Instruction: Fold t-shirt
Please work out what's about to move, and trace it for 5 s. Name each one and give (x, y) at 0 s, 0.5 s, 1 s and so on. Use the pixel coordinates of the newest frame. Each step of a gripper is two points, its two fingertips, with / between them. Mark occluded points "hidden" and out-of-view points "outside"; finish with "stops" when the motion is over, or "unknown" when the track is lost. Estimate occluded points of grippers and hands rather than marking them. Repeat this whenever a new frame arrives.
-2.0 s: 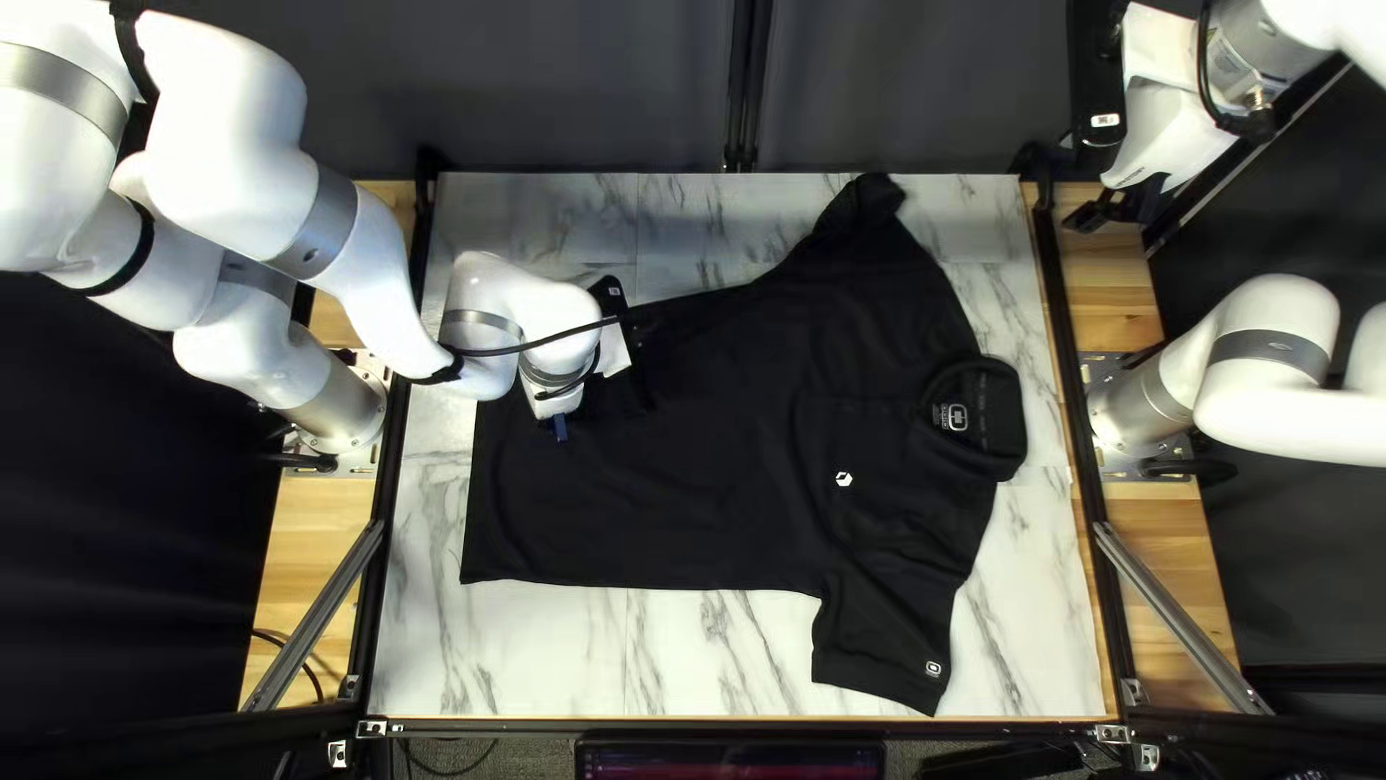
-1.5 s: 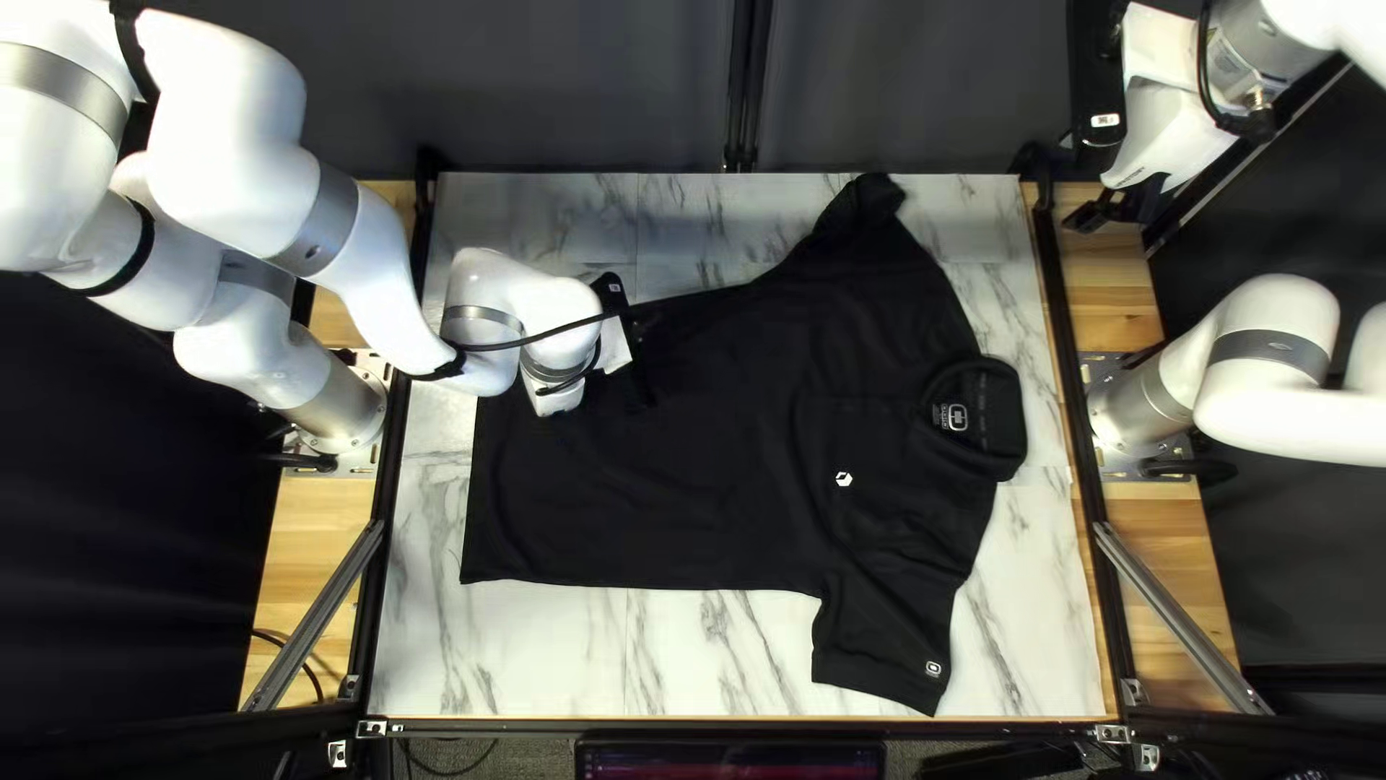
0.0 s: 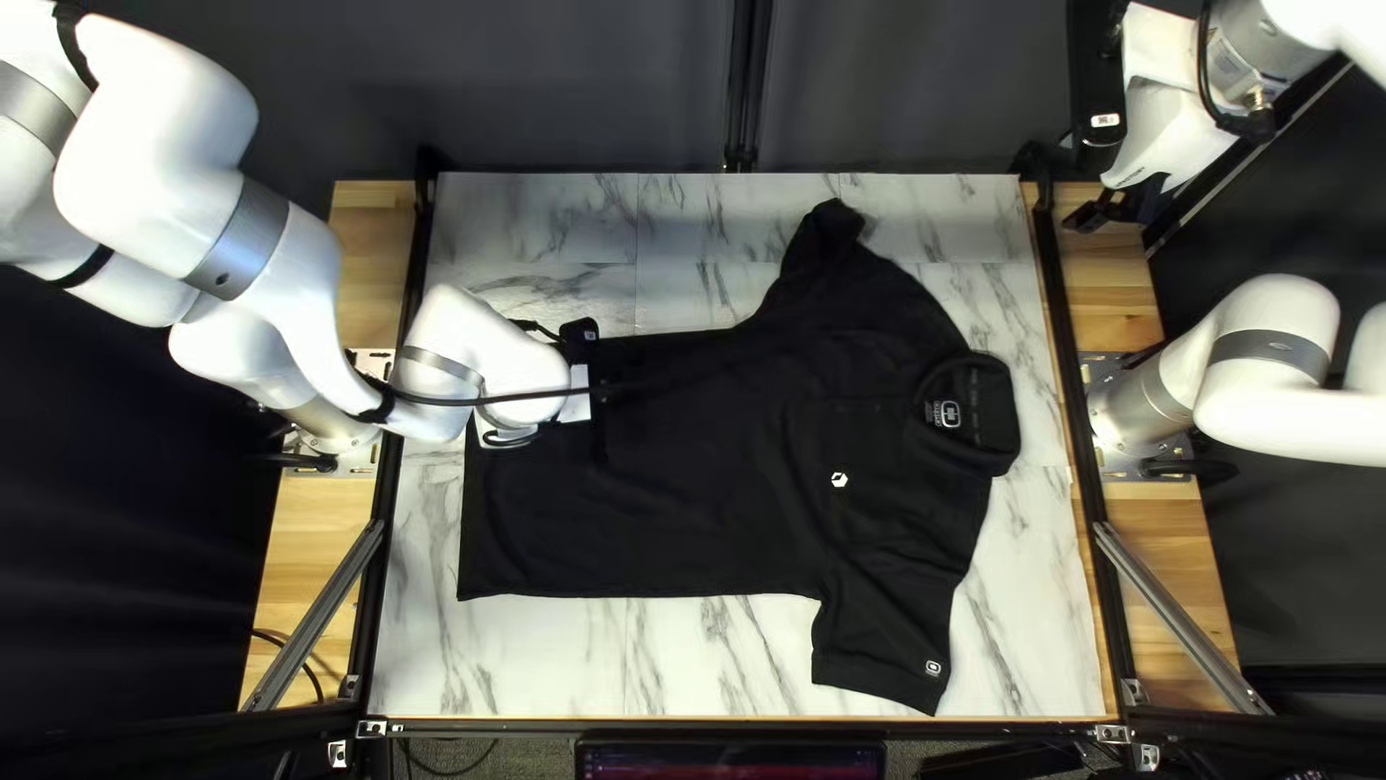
left gripper: (528, 440)/(526, 431) (522, 446)/(521, 436) (514, 468)/(516, 439) (490, 460)/(494, 435) (478, 433)/(481, 415) (475, 405)/(476, 390) (472, 381)/(472, 368) stops
right gripper: (1078, 232)/(1063, 223) (1078, 232)/(1063, 223) (1078, 232)/(1063, 223) (1078, 232)/(1063, 223) (1067, 229)/(1052, 220) (1051, 225)/(1037, 216) (1019, 222)/(1007, 213) (906, 226)/(895, 219) (867, 221)/(856, 214) (854, 227)/(836, 213) (842, 238)/(812, 214)

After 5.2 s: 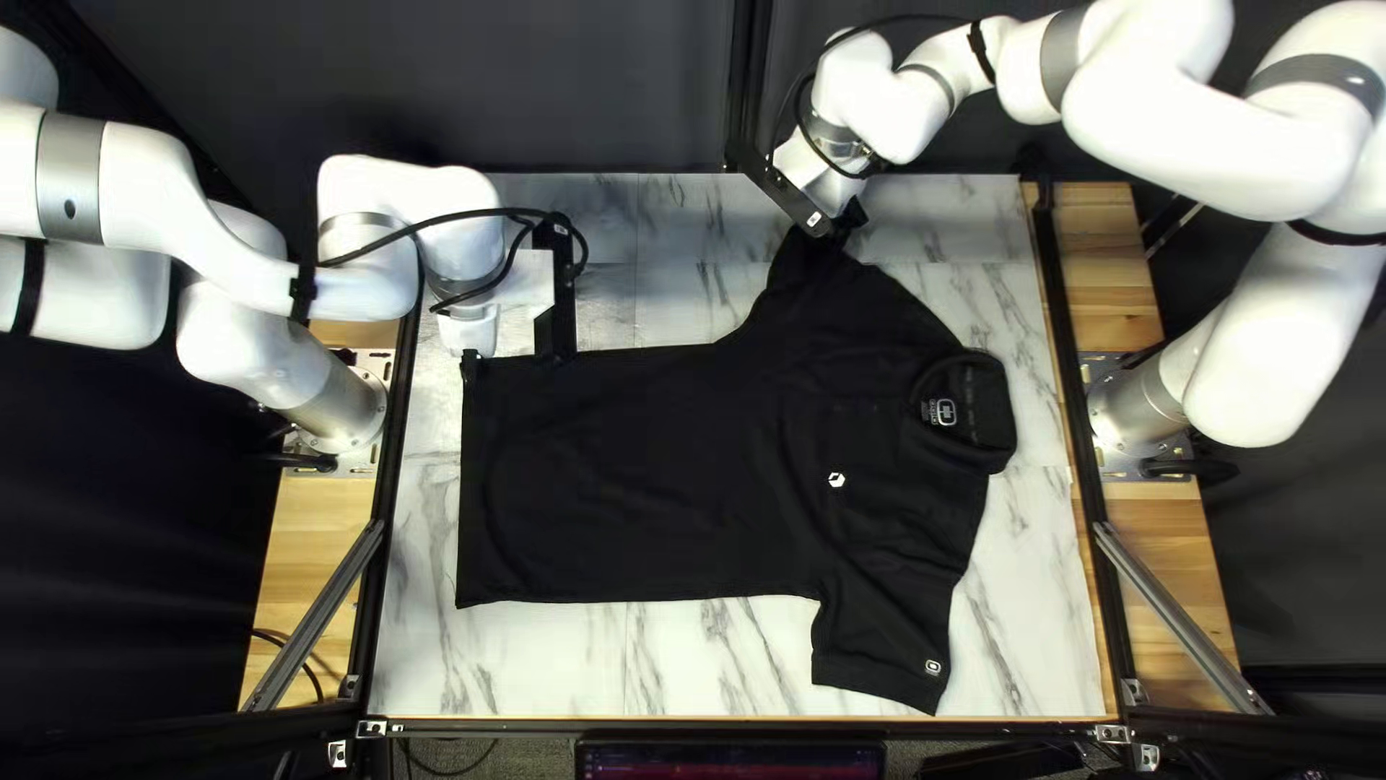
right gripper: (836, 243)/(801, 214) (821, 245)/(808, 233) (816, 247)/(808, 240) (828, 280)/(820, 274) (840, 314)/(833, 307) (849, 347)/(843, 341) (851, 383)/(844, 376) (852, 418)/(846, 412) (854, 445)/(847, 438) (855, 457)/(849, 450) (853, 485)/(847, 479)

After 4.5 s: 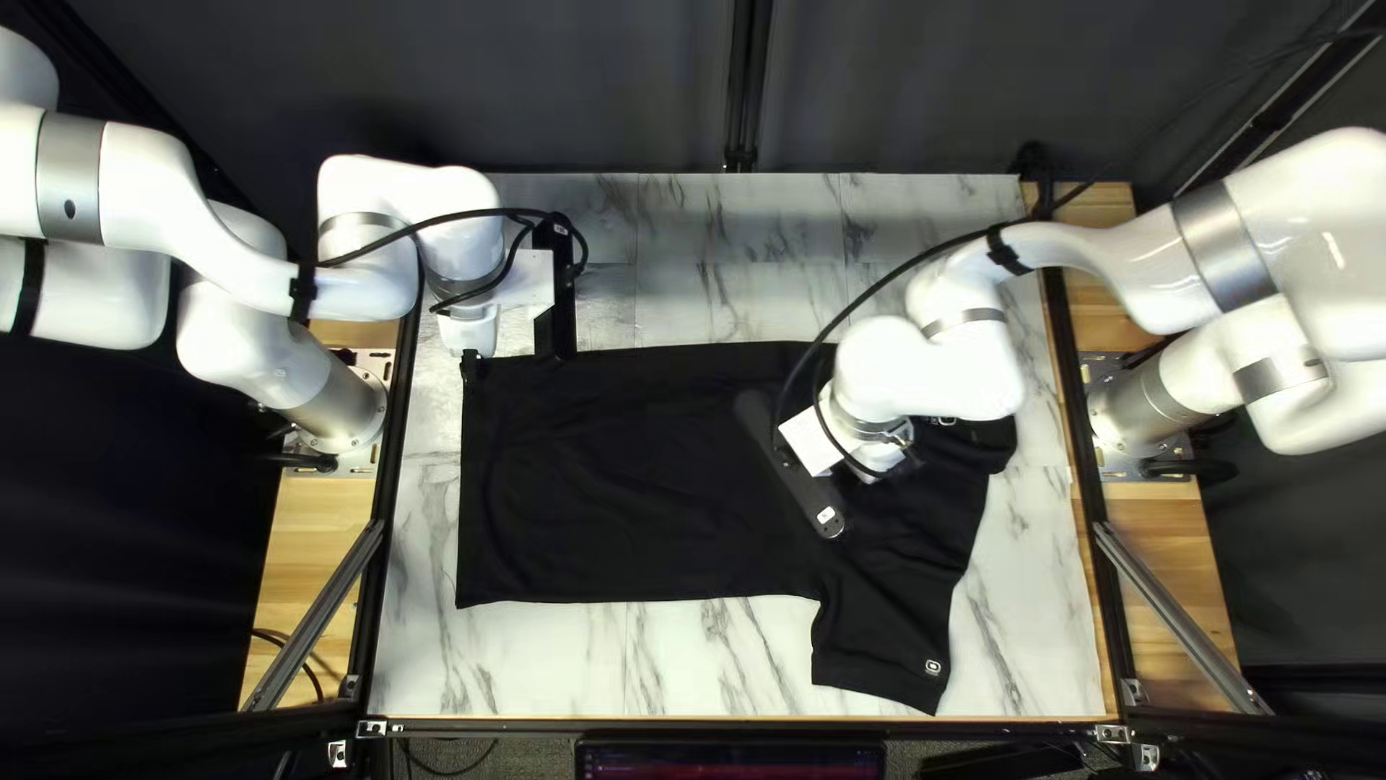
right gripper: (855, 457)/(849, 451) (853, 486)/(847, 480) (843, 500)/(837, 493) (840, 515)/(821, 471) (835, 506)/(810, 442) (829, 498)/(808, 433) (827, 490)/(809, 425) (839, 475)/(817, 410) (850, 461)/(825, 396) (838, 469)/(814, 404) (817, 485)/(798, 420)

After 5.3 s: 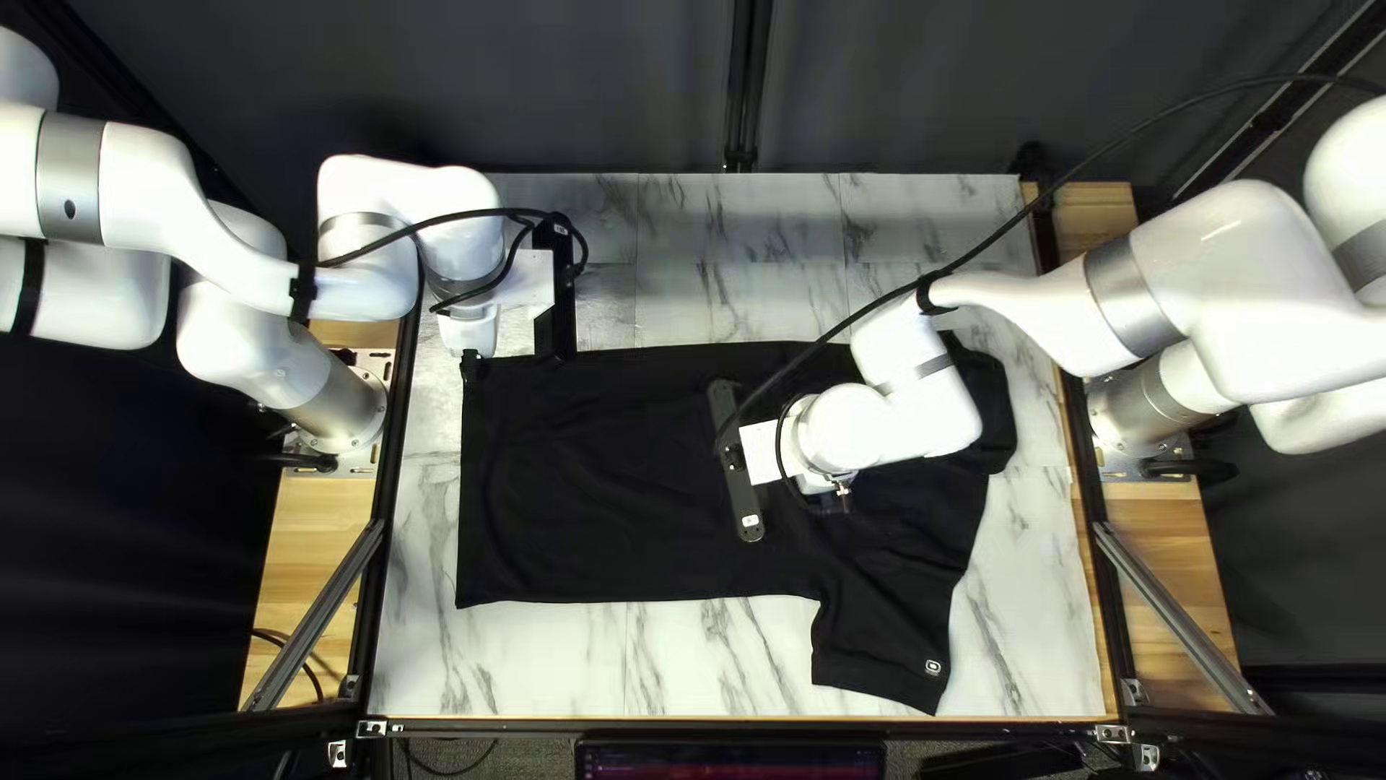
right gripper: (806, 494)/(788, 429) (818, 484)/(805, 419) (801, 483)/(790, 418) (810, 472)/(796, 411) (819, 462)/(801, 403) (831, 473)/(817, 415) (844, 485)/(832, 426) (853, 490)/(841, 430) (861, 494)/(849, 431) (869, 503)/(856, 438) (876, 521)/(864, 456)

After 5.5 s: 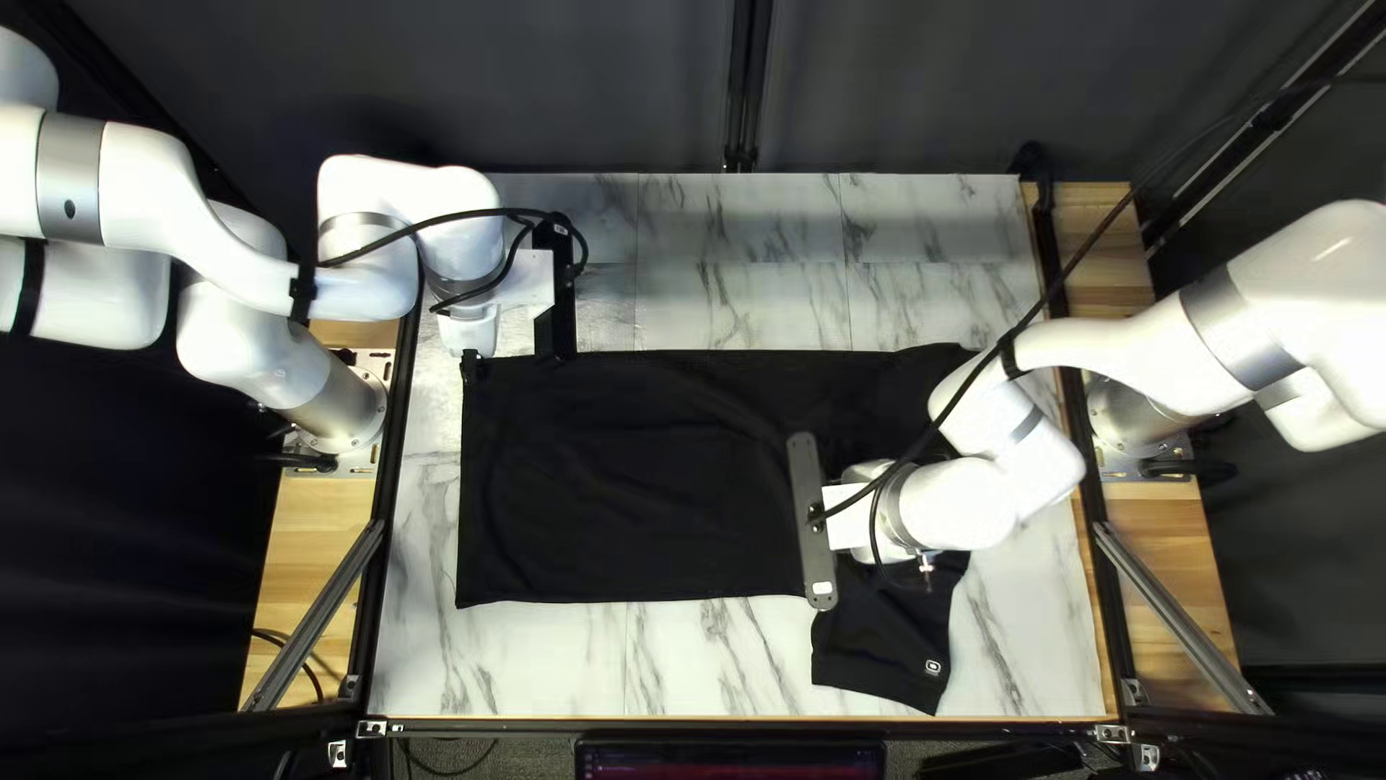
right gripper: (884, 540)/(873, 474) (888, 541)/(881, 476) (892, 543)/(889, 478) (902, 556)/(899, 490) (918, 574)/(917, 506) (915, 573)/(922, 505) (892, 559)/(907, 494) (869, 545)/(893, 483) (866, 539)/(889, 477) (882, 543)/(893, 477) (891, 542)/(886, 475)

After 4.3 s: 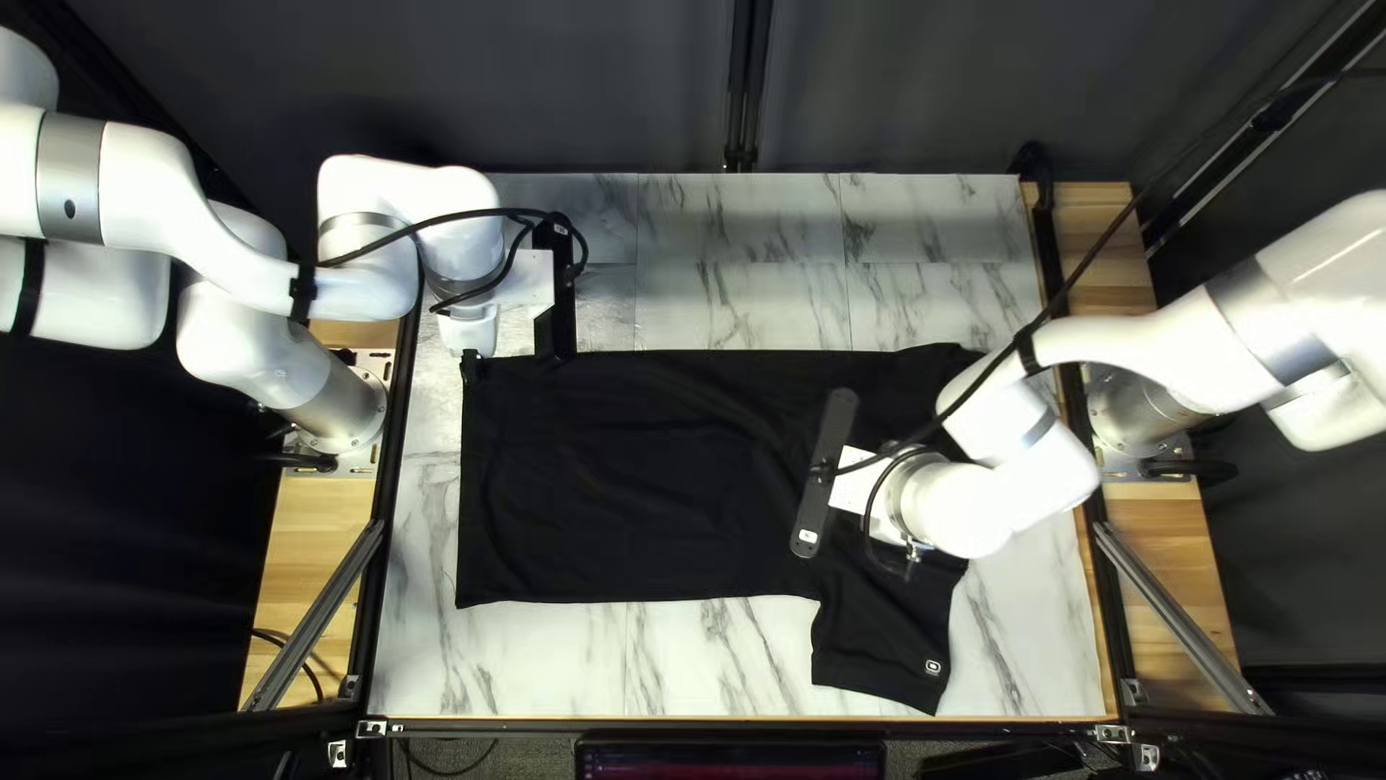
right gripper: (875, 542)/(892, 477) (889, 543)/(892, 476) (895, 528)/(884, 461) (911, 446)/(900, 377) (909, 452)/(896, 385) (894, 466)/(872, 399) (866, 416)/(834, 347) (848, 428)/(820, 357) (819, 461)/(797, 393) (801, 484)/(778, 420) (797, 493)/(771, 431)

